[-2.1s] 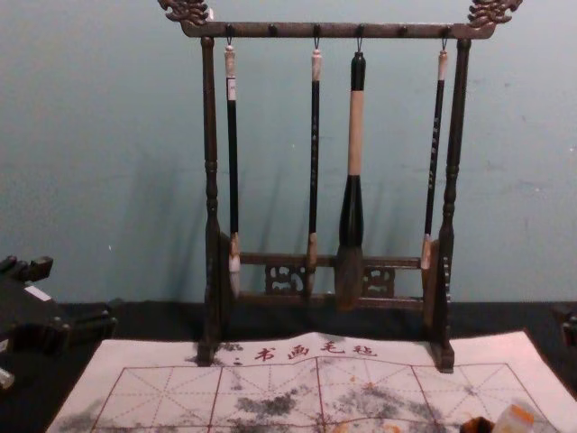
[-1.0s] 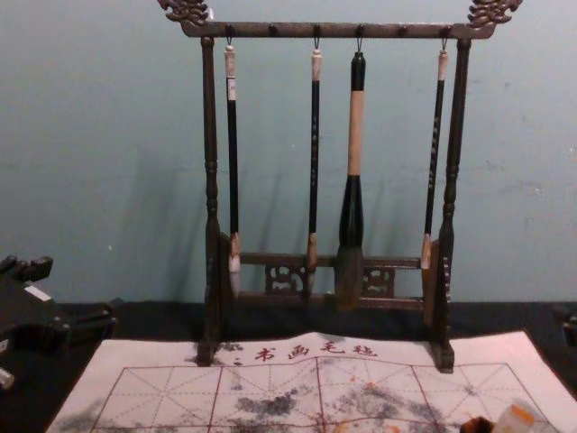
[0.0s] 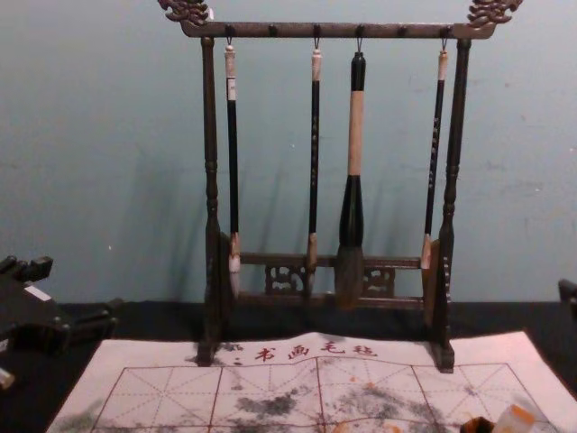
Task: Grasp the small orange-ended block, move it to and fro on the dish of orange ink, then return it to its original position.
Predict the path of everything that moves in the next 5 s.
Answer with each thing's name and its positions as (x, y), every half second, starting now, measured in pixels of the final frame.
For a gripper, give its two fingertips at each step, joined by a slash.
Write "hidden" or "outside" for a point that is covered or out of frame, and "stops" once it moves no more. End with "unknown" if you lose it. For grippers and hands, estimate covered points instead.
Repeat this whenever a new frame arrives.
robot's right gripper: (568, 287)/outside (563, 288)/outside (551, 390)/outside outside outside/(554, 384) outside/(543, 382) outside/(543, 382) outside/(540, 385) (519, 423)/(532, 398) (529, 415)/(533, 408) (529, 415)/(533, 408)

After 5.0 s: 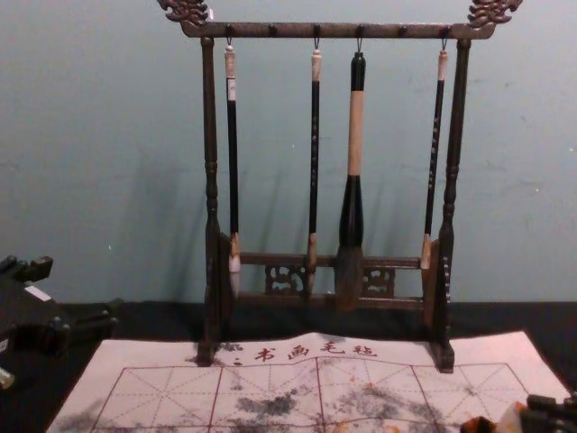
small orange-ended block: (510, 424) (505, 407) (509, 365) (478, 349) (420, 388) (395, 417) (382, 426) (367, 427) (352, 426) (362, 420) (367, 426)
robot's right gripper: (529, 415)/(533, 408) (535, 386)/(538, 379) (556, 333)/(560, 327) (511, 315)/(514, 309) (445, 361)/(447, 353) (413, 403)/(415, 394) (396, 417)/(397, 408) (381, 424)/(382, 415) (367, 419)/(369, 410) (375, 406)/(376, 397) (383, 420)/(384, 410)

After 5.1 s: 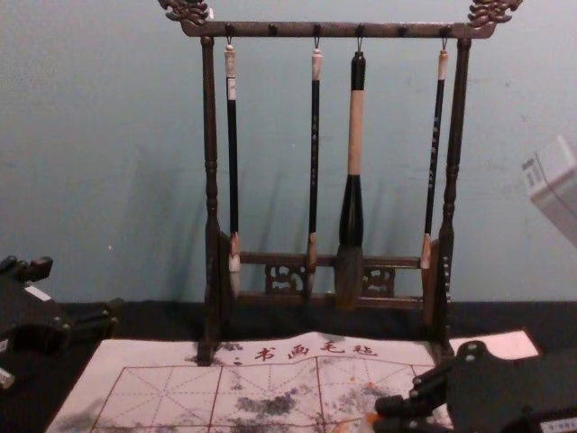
small orange-ended block: (368, 428) (345, 428) (331, 427) (334, 418) (349, 418) (365, 421) (354, 429) (338, 430) (331, 426) (344, 420) (357, 422)
robot's right gripper: (381, 423)/(382, 413) (358, 427)/(359, 417) (343, 421)/(345, 411) (343, 401)/(345, 392) (359, 397)/(361, 388) (378, 408)/(379, 398) (366, 430)/(367, 419) outside/(347, 424) (340, 421)/(341, 411) (355, 407)/(357, 398) (377, 406)/(378, 396)

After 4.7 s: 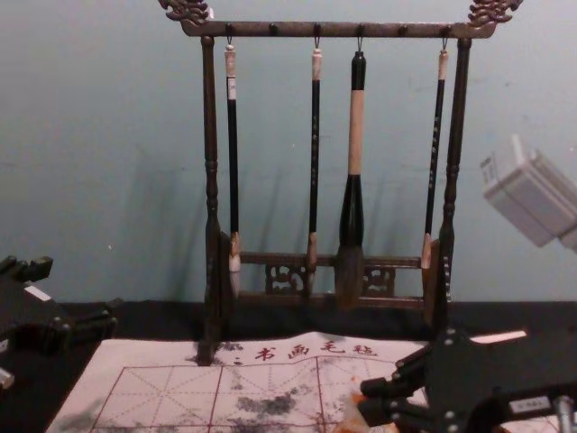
small orange-ended block: (352, 419) (361, 424) (349, 428) (353, 423) (357, 419) (364, 426) (362, 415) (414, 374) (487, 364) (514, 381) (513, 395)
robot's right gripper: (366, 405)/(367, 395) (377, 413)/(378, 403) (359, 426)/(360, 416) (350, 411)/(352, 402) (369, 404)/(370, 394) (377, 420)/(378, 410) (376, 396)/(377, 386) (435, 345)/(437, 336) (512, 335)/(514, 327) (538, 351)/(539, 342) (538, 367)/(540, 359)

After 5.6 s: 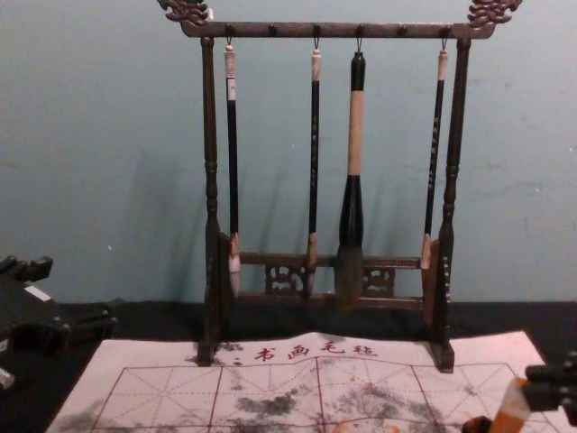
small orange-ended block: (512, 412) (504, 419) (503, 422) (501, 423) (502, 422) (506, 418) (510, 422) stops
robot's right gripper: (530, 387)/(532, 379) (518, 403)/(520, 395) (517, 409)/(519, 401) (515, 410)/(517, 403) (516, 411)/(518, 403) (507, 425)/(516, 389) outside/(520, 374) (506, 326)/(544, 271) (570, 337)/outside outside outside

